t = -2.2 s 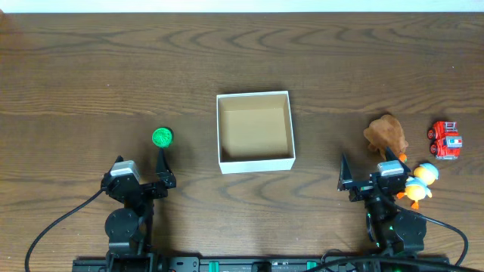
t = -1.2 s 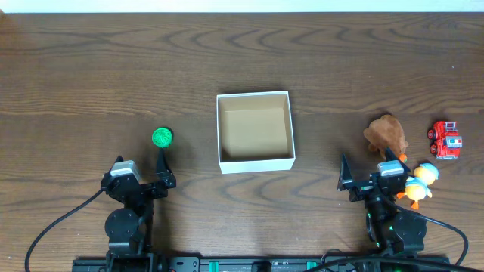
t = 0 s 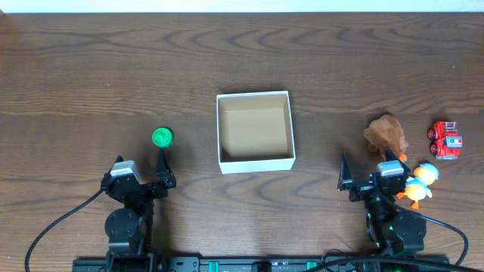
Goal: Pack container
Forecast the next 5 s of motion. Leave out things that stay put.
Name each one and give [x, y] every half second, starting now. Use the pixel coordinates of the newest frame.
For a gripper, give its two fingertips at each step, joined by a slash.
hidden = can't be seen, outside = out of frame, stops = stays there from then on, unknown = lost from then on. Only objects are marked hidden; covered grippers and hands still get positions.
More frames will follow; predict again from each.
red toy fire truck: [445, 140] [445, 140] [445, 140] [445, 140] [445, 140] [445, 140] [444, 140] [443, 141] [439, 141] [438, 139] [420, 81]
robot's right gripper: [343, 155]/[384, 149] [346, 154]/[386, 150] [355, 144]/[396, 145] [395, 126]/[439, 138] [453, 118]/outside [439, 121]/[478, 136] [433, 122]/[469, 134] [429, 134]/[456, 142] [434, 136]/[451, 142] [433, 134]/[449, 140] [416, 77]/[436, 79]

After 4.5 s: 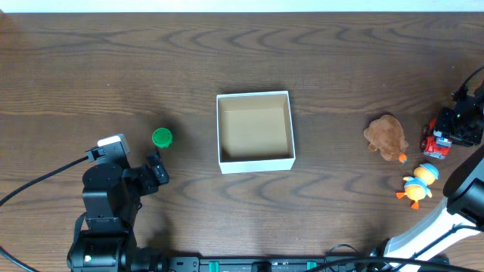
red toy fire truck: [438, 139] [420, 81] [315, 91] [270, 107] [265, 125] stops
robot's right gripper: [433, 134]/[449, 140] [416, 77]/[436, 79] [291, 79]/[310, 79] [260, 114]/[276, 113] [259, 124]/[277, 123] [261, 121]/[287, 119] [350, 71]/[399, 65] [388, 119]/[428, 118] [374, 124]/[411, 123] [372, 128]/[408, 127] [375, 136]/[398, 135]

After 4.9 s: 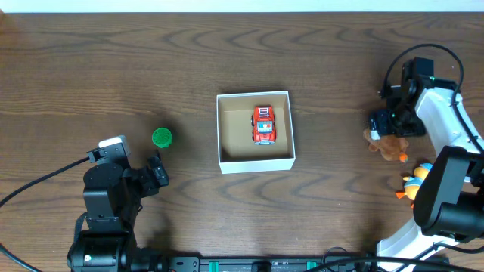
brown plush animal: [386, 138] [384, 139] [350, 102] [264, 107] [244, 121] [241, 130] stops
yellow and blue toy duck: [420, 184] [420, 184] [420, 184] [420, 184] [420, 184] [420, 184] [420, 184] [420, 184] [420, 184] [419, 185] [412, 177]
robot's right gripper: [373, 135]/[400, 134] [386, 137]/[388, 137] [349, 78]/[352, 78] [255, 100]/[258, 100] [244, 116]/[246, 116] [236, 125]/[247, 127] [232, 123]/[253, 127] [286, 78]/[325, 92] [429, 105]/[461, 142] [412, 161]/[436, 193] [408, 178]/[424, 200]

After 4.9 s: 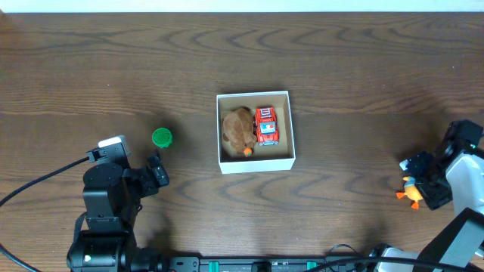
yellow and blue toy duck: [418, 185] [389, 147] [360, 108] [291, 116] [276, 134] [264, 148] stops
robot's left gripper: [116, 162]/[156, 151] [116, 164]/[156, 154] [116, 164]/[156, 154] [116, 164]/[156, 154] [116, 164]/[156, 154] [116, 164]/[156, 154] [116, 164]/[156, 154] [118, 167]/[158, 156] [89, 161]/[123, 136] [83, 169]/[114, 142] [98, 181]/[127, 157]
robot's right gripper: [409, 173]/[428, 200] [413, 191]/[413, 191] [388, 120]/[388, 120] [283, 125]/[283, 125] [268, 146]/[271, 143] [267, 152]/[280, 135] [264, 128]/[282, 115] [370, 119]/[409, 135] [373, 140]/[409, 159] [369, 142]/[404, 160] [369, 142]/[404, 160]

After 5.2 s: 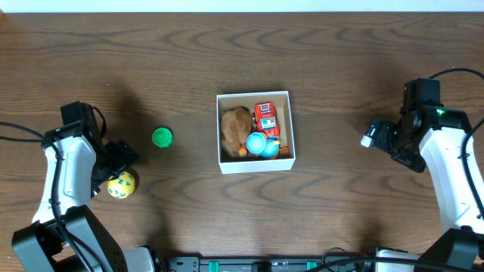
yellow ball with blue markings: [121, 184] [121, 184] [121, 184] [121, 184] [126, 175] [153, 126] [234, 110] hidden [235, 144] [234, 149] [234, 150]
robot's left gripper: [100, 187]/[129, 164] [105, 198]/[134, 174] [106, 197]/[134, 175] [110, 198]/[134, 178] [115, 190]/[128, 180] [139, 133]/[153, 125] [237, 119]/[251, 121] [243, 132]/[256, 135] [225, 140]/[237, 142] [218, 135]/[249, 139] [231, 137]/[232, 138]

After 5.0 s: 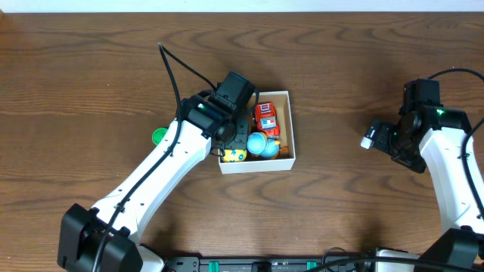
robot's left gripper: [231, 137]/[232, 138] [229, 145]/[229, 145] [232, 149]/[233, 149] [237, 159]/[238, 159] [194, 120]/[236, 124] [136, 132]/[173, 119] [148, 142]/[181, 133] [149, 143]/[180, 134] [155, 141]/[175, 135] [157, 144]/[173, 139] [180, 109]/[198, 107]

